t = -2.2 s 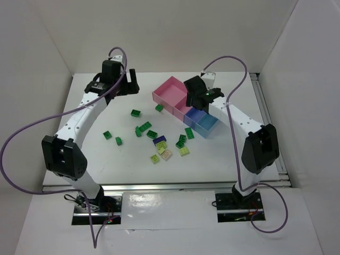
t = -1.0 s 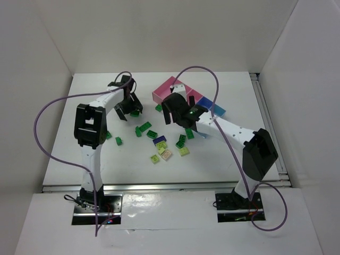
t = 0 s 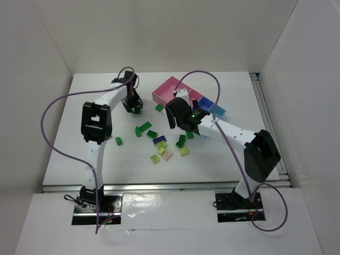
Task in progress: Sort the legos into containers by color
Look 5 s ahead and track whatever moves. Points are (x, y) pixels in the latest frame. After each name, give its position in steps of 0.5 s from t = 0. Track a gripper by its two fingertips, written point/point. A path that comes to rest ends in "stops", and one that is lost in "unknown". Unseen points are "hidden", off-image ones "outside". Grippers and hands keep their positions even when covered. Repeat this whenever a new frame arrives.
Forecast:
dark green lego brick: (137, 110) (139, 114) (153, 98) (168, 91) (178, 98) (180, 94) stops
dark green lego brick: (138, 132) (138, 132) (138, 132) (138, 132) (138, 132) (138, 132) (138, 132) (137, 131) (151, 111) (167, 95) (169, 98)
robot's left gripper: (134, 113)/(140, 109) (136, 114)/(140, 113) (152, 96)/(157, 95) (168, 89)/(172, 88) (165, 93)/(176, 90) (137, 115)/(150, 112) (130, 134)/(141, 132) (135, 133)/(137, 133) (148, 104)/(150, 104) (161, 92)/(174, 88) (120, 121)/(136, 116)
robot's right gripper: (176, 121)/(193, 117) (176, 121)/(194, 117) (195, 111)/(215, 114) (207, 110)/(226, 117) (210, 113)/(228, 120) (209, 116)/(228, 122) (206, 118)/(225, 123) (205, 119)/(224, 123) (204, 118)/(223, 122) (205, 117)/(223, 123) (205, 120)/(224, 125)

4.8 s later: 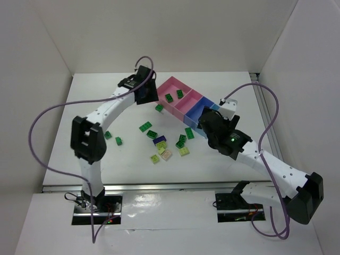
small dark green lego brick: (118, 141) (118, 141) (118, 141) (126, 138) (129, 137) (129, 137) (129, 137) (157, 101) (173, 98) (175, 98) (175, 98)
robot's left gripper: (145, 102)/(155, 100) (108, 139)/(124, 133) (112, 143)/(122, 139) (124, 129)/(129, 127) (128, 118)/(142, 114) (120, 137)/(133, 136) (127, 137)/(130, 137) (157, 99)/(160, 98) (164, 100)/(173, 96) (97, 133)/(111, 125) (102, 141)/(110, 135)
robot's right gripper: (206, 118)/(225, 124) (202, 122)/(220, 126) (200, 128)/(218, 131) (199, 129)/(217, 131) (200, 128)/(218, 131) (199, 129)/(218, 131) (200, 128)/(218, 131) (203, 127)/(221, 130) (209, 129)/(228, 135) (207, 131)/(226, 136) (206, 131)/(225, 136)

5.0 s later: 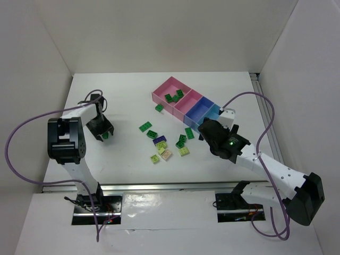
small dark green lego brick: (105, 135) (111, 129) (159, 96) (172, 103) (172, 103) (172, 104) (172, 104) (172, 104) hidden (172, 104) (172, 104)
small dark green lego brick: (182, 138) (182, 138) (182, 138) (182, 138) hidden (182, 138) (182, 138) hidden hidden hidden (180, 96)
robot's left gripper: (102, 140)/(110, 135) (111, 131)/(115, 129) (160, 96)/(165, 95) (164, 97)/(176, 93) (115, 107)/(131, 102) (119, 122)/(134, 120) (120, 123)/(135, 120) (121, 126)/(136, 123) (122, 129)/(137, 127) stops
robot's right gripper: (206, 131)/(225, 136) (205, 131)/(224, 136) (205, 131)/(224, 136) (207, 132)/(226, 137) (174, 128)/(191, 128) (175, 127)/(189, 129) (177, 135)/(187, 137) (179, 139)/(185, 140) (175, 122)/(182, 123) (166, 91)/(180, 93) (178, 115)/(192, 116)

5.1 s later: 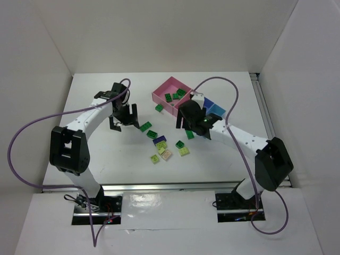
long dark green lego brick: (189, 133) (189, 133) hidden hidden hidden (172, 101) stops
long dark green lego brick: (145, 126) (145, 126) (145, 126) (145, 126) (145, 126) (145, 126) (144, 126) (140, 124) (149, 111) (167, 96) (169, 98)
robot's left gripper: (121, 130)/(137, 128) (126, 132)/(141, 130) (126, 129)/(142, 128) (124, 126)/(139, 124) (121, 125)/(136, 122) (127, 131)/(142, 128) (133, 128)/(147, 127) (137, 127)/(141, 127) (147, 111)/(150, 111) (160, 93)/(172, 89) (148, 106)/(161, 106)
robot's right gripper: (180, 122)/(194, 124) (185, 136)/(198, 137) (185, 136)/(196, 136) (181, 132)/(186, 132) (169, 98)/(175, 98) (169, 94)/(180, 95) (178, 104)/(190, 104) (179, 105)/(191, 106) (183, 108)/(195, 108) (194, 109)/(207, 111) (184, 122)/(198, 123)

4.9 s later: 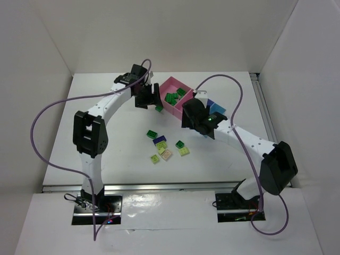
small dark green lego brick: (159, 108) hidden hidden hidden hidden hidden (172, 90) (172, 90) hidden hidden (172, 89)
small dark green lego brick: (180, 145) (180, 145) (180, 145) (180, 145) (180, 145) (180, 145) (180, 145) (180, 145) hidden hidden (176, 95)
robot's left gripper: (148, 108)/(161, 107) (148, 114)/(161, 117) (152, 109)/(162, 112) (157, 109)/(160, 110) (155, 99)/(158, 100) (160, 84)/(174, 86) (138, 95)/(152, 95) (132, 108)/(144, 106) (133, 108)/(145, 107) (133, 115)/(146, 113) (138, 132)/(153, 129)
robot's right gripper: (186, 121)/(199, 122) (189, 119)/(202, 120) (197, 116)/(211, 118) (197, 118)/(210, 119) (195, 118)/(209, 119) (192, 121)/(207, 121) (174, 142)/(189, 137) (173, 145)/(183, 140) (176, 142)/(182, 139) (173, 100)/(179, 99) (173, 91)/(187, 91)

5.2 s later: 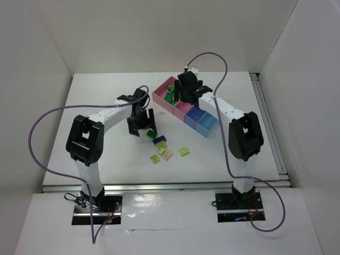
dark green lego brick: (152, 134) (152, 134) (154, 133) (155, 130) (161, 111) (169, 95) stops
lime green lego brick: (184, 151) (184, 151) (184, 151) (184, 151) (184, 151) (184, 151) (184, 151) (184, 151) hidden (181, 144) (187, 132)
robot's left gripper: (140, 135)/(154, 132) (144, 140)/(156, 136) (150, 134)/(156, 132) (151, 129)/(155, 128) (157, 103)/(161, 101) (160, 95)/(173, 88) (153, 92)/(166, 87) (148, 102)/(162, 98) (147, 102)/(160, 98) (144, 104)/(157, 100) (145, 108)/(157, 103)
robot's right gripper: (179, 98)/(194, 98) (185, 108)/(201, 108) (185, 109)/(201, 109) (185, 109)/(201, 109) (188, 109)/(204, 110) (179, 138)/(194, 134) (176, 154)/(191, 149) (171, 159)/(187, 156) (171, 149)/(184, 147) (176, 146)/(184, 145) (183, 133)/(189, 132)

